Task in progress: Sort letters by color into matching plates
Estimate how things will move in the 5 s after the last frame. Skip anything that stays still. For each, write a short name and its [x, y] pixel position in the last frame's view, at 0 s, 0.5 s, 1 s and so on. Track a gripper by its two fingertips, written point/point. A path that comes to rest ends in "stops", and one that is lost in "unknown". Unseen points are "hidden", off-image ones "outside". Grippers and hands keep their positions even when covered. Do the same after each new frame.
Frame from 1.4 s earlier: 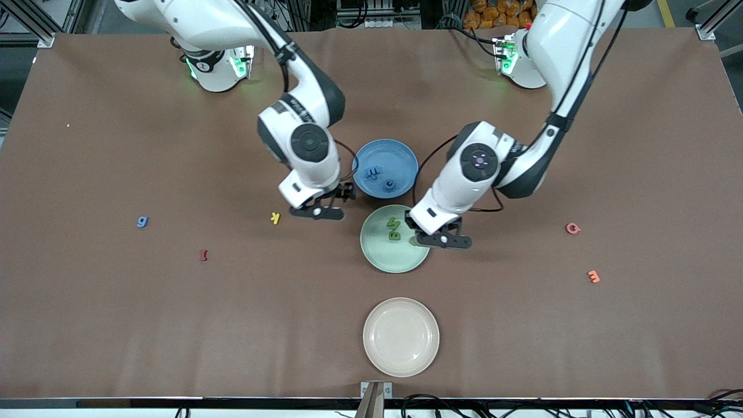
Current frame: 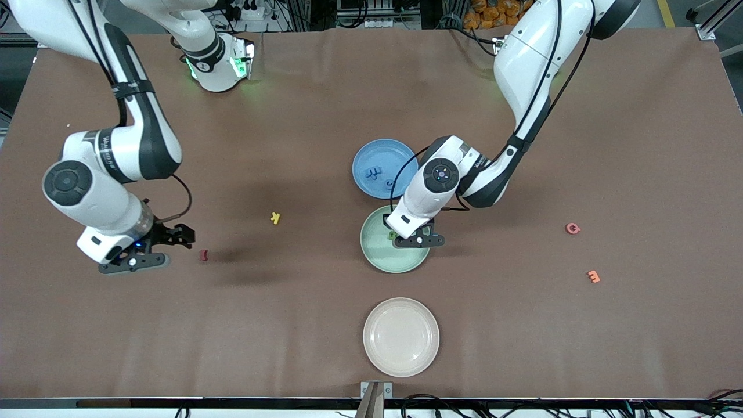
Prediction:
robot's left gripper: [396, 229]/[404, 229] [390, 231]/[414, 231] [414, 252]/[446, 250] [470, 251]/[507, 247] [531, 227]/[572, 222] [584, 188]/[630, 182] [605, 150]/[657, 147] [630, 142]/[682, 141] [637, 140]/[689, 139] stops
robot's right gripper: [153, 251]/[190, 246] [125, 238]/[161, 231] [114, 229]/[148, 226] [116, 227]/[148, 225] [114, 225]/[146, 223] [121, 224]/[151, 222] [130, 222]/[151, 221] [134, 222]/[149, 222] [136, 223]/[149, 222] stops

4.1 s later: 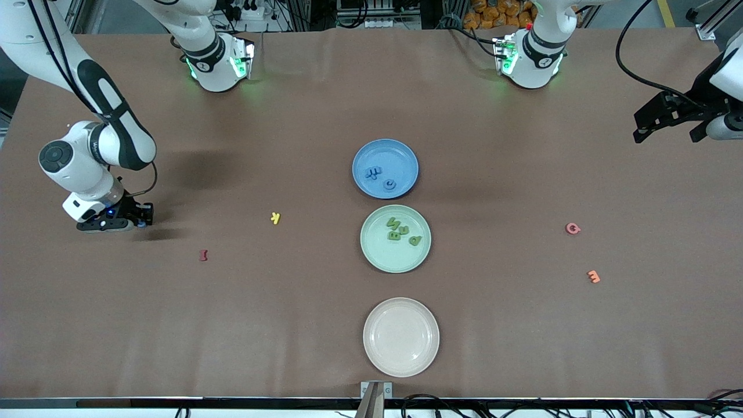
small blue letter: [143, 222] [144, 223] [146, 224] [162, 225] [219, 225] hidden hidden hidden hidden hidden hidden
robot's right gripper: [137, 223]/[149, 222] [139, 223]/[148, 223] [141, 225]/[150, 224] [152, 229]/[161, 228] [211, 228]/[220, 228] [275, 207]/[285, 207] [333, 182]/[342, 181] [377, 166]/[385, 166] [371, 167]/[393, 167] [349, 183]/[380, 184] [301, 211]/[334, 212]

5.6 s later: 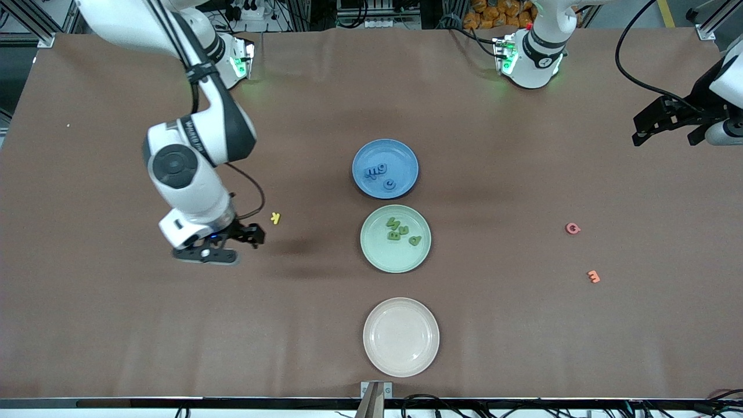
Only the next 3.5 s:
robot's right gripper: [219, 242]/[255, 245] [150, 257]/[189, 258] [115, 242]/[157, 242] [76, 190]/[124, 189] [36, 148]/[90, 149] [24, 144]/[77, 146] [37, 153]/[88, 155] [55, 157]/[102, 156]

